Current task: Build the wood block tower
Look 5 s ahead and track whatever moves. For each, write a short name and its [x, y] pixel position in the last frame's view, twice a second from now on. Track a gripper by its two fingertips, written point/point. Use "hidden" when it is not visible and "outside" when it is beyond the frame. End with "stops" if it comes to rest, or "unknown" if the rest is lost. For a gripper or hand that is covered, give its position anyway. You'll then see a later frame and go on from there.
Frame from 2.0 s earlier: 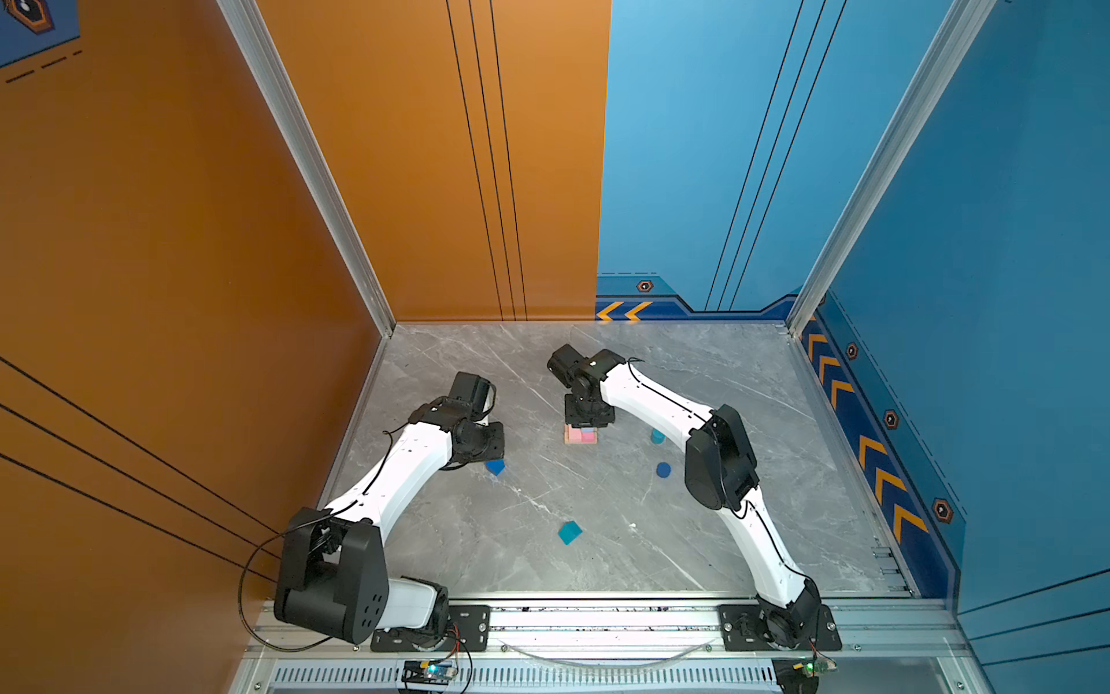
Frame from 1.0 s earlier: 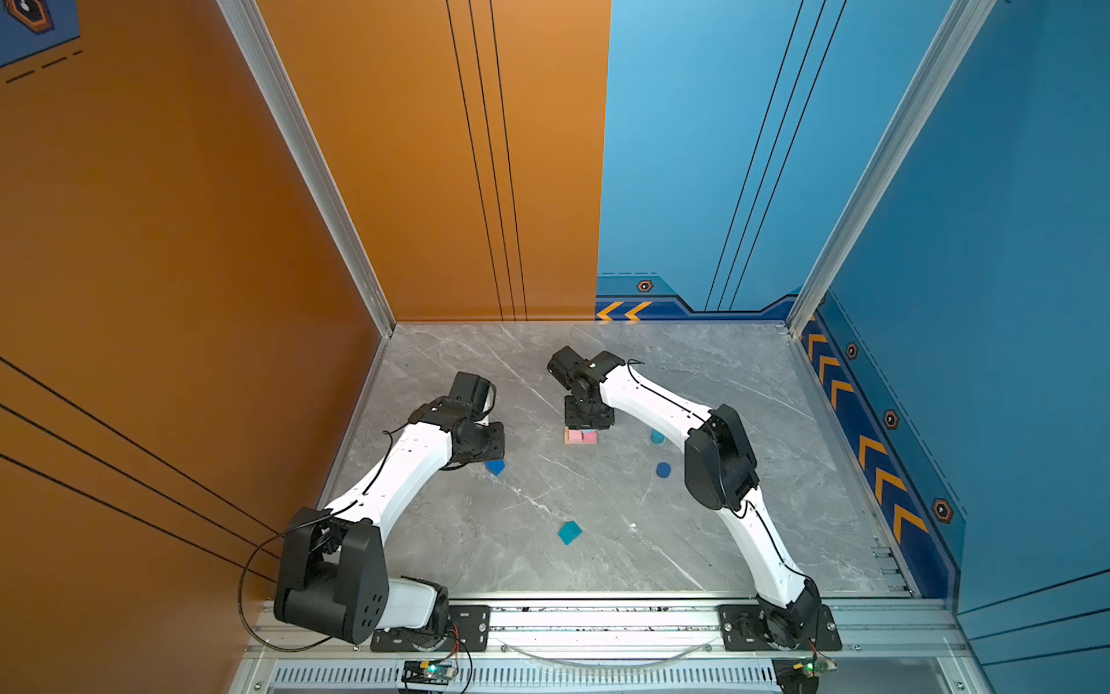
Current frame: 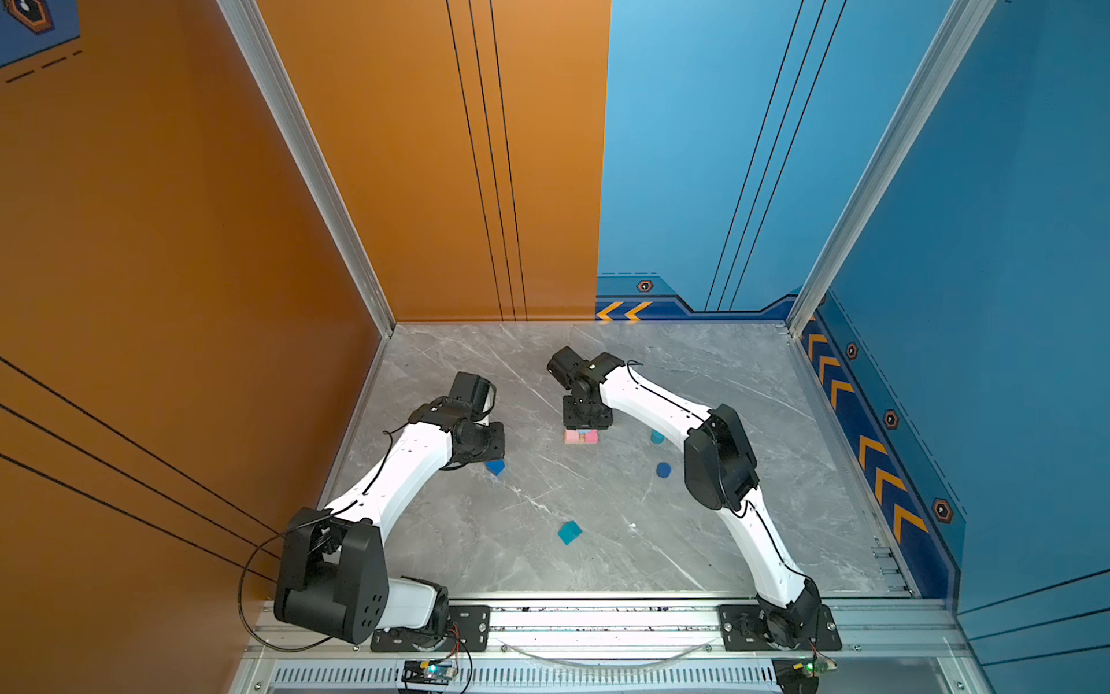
robot's left gripper: [484, 451]/[502, 448] [484, 451]/[502, 448] [492, 449]/[509, 446] [536, 428]/[548, 425] [552, 424]/[562, 421] [557, 423]/[565, 420] stops
robot's right gripper: [575, 425]/[594, 425] [575, 418]/[594, 418] [580, 415]/[597, 415] [605, 408]/[613, 410] [600, 411]/[608, 414] [595, 416]/[603, 420] [595, 419]/[602, 422] stops

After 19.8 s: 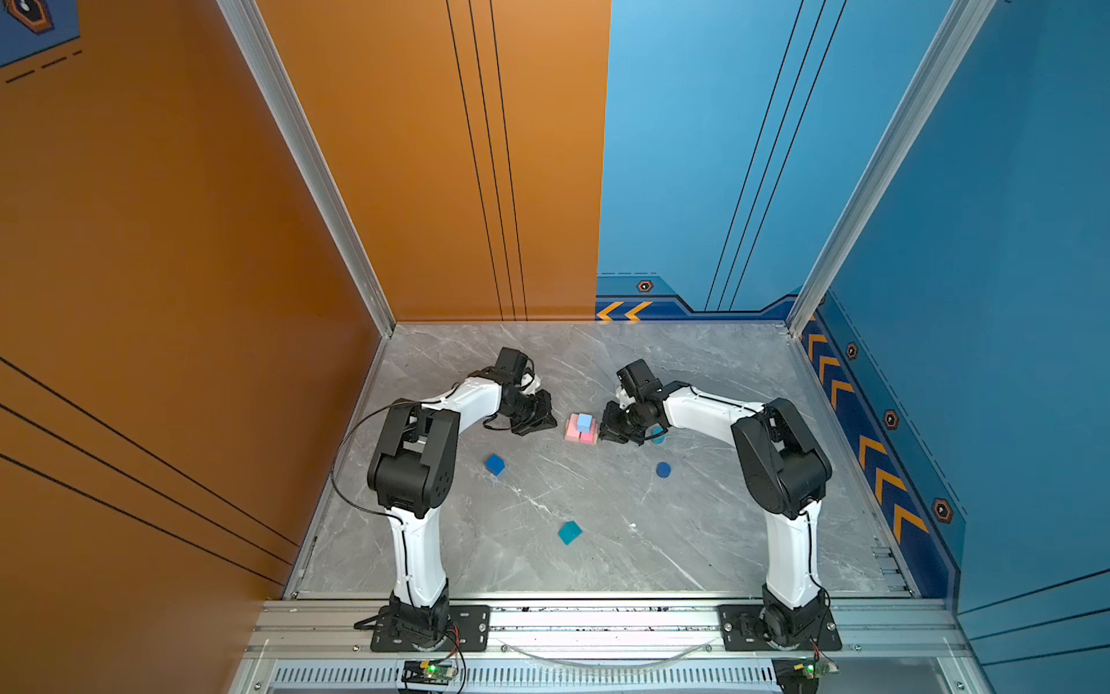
robot's left gripper: [557, 424]/[557, 424] [559, 425]/[559, 425] [566, 420]/[566, 420] [567, 423]/[567, 423] [570, 424]/[570, 424] [571, 425]/[571, 425] [570, 423]/[570, 423] [566, 422]/[569, 421] [576, 410]/[576, 410] [581, 417]/[581, 417] [583, 418]/[583, 418]

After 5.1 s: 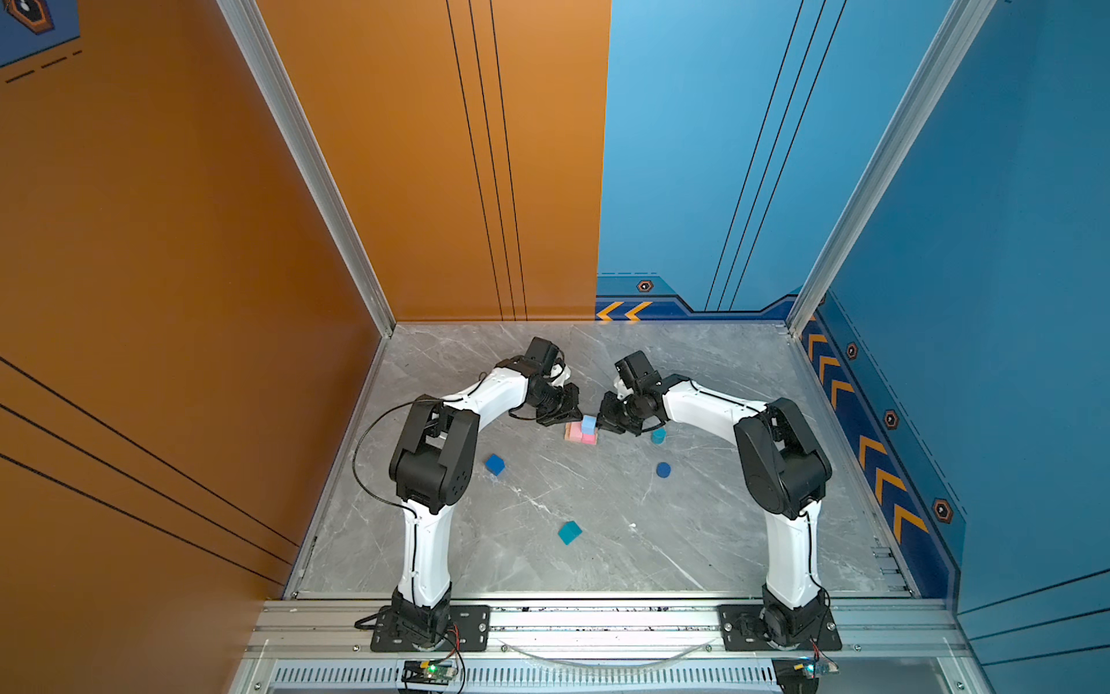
dark blue cube: [494, 465] [494, 465] [494, 465] [494, 465] [496, 465] [500, 464] [503, 462] [505, 462] hidden hidden [562, 413]
robot's left gripper: [583, 418]/[583, 418] [573, 412]/[576, 411] [515, 418]/[531, 415] [491, 460]/[515, 458] [486, 464]/[511, 464] [493, 467]/[512, 468] [499, 468]/[513, 468] [499, 463]/[515, 462] [501, 463]/[512, 462] [530, 412]/[542, 412] [563, 415]/[574, 416]
robot's right gripper: [598, 425]/[598, 425] [598, 425]/[599, 425] [600, 424]/[600, 424] [606, 425]/[607, 425] [614, 424]/[615, 424] [618, 425]/[618, 426] stops

